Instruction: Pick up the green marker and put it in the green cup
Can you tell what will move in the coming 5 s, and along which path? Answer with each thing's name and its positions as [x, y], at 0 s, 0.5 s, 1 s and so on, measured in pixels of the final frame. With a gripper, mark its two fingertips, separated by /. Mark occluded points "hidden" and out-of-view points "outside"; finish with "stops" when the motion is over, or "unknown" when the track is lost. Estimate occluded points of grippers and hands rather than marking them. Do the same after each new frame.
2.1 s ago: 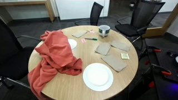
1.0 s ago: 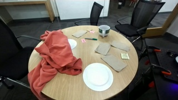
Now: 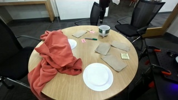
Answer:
green marker: [91, 39] [91, 39] [91, 39] [91, 39] [91, 39] [91, 39] [91, 39] [91, 39] [91, 38] [90, 35] [91, 30]
gripper: [102, 19]/[101, 23] [99, 25]/[98, 29] [98, 26]/[97, 31] [96, 29]/[95, 33] [93, 32]/[91, 37] [90, 34]/[88, 39] [90, 35]/[87, 40] [90, 37]/[89, 39] [89, 38]/[89, 38] [88, 35]/[87, 36] [88, 30]/[88, 30]

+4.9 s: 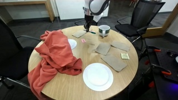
green marker: [90, 32] [94, 26] [98, 22] [98, 23] [99, 21] [99, 19] [101, 18] [104, 18] hidden hidden hidden
gripper: [88, 31]/[87, 32] [91, 25]/[91, 26] [95, 21]/[95, 22] [96, 22]/[95, 23] [97, 20]/[97, 21] [98, 17]/[97, 18] [100, 15]/[99, 15] [104, 13]/[103, 14] [104, 15]/[103, 15] [106, 15]/[105, 15] [107, 17]/[106, 17]

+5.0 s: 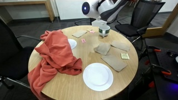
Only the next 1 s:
gripper: [107, 17]/[106, 17] [106, 19]/[104, 20] [108, 19]/[101, 20]

